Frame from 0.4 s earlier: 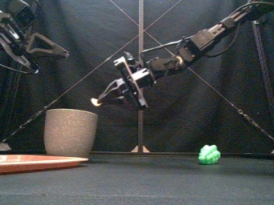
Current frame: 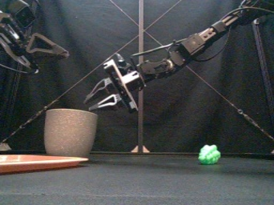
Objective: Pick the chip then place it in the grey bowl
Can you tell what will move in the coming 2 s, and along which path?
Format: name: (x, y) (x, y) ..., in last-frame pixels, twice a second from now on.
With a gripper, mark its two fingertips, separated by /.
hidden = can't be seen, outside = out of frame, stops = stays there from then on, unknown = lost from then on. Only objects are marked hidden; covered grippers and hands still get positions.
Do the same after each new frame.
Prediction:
left gripper: (68, 54)/(68, 56) (68, 56)/(66, 59) (67, 59)/(66, 62) (66, 62)/(65, 64) (66, 64)/(64, 67)
right gripper: (84, 103)/(89, 109) (98, 94)/(104, 102) (132, 77)/(134, 85) (165, 60)/(165, 68) (199, 43)/(195, 51)

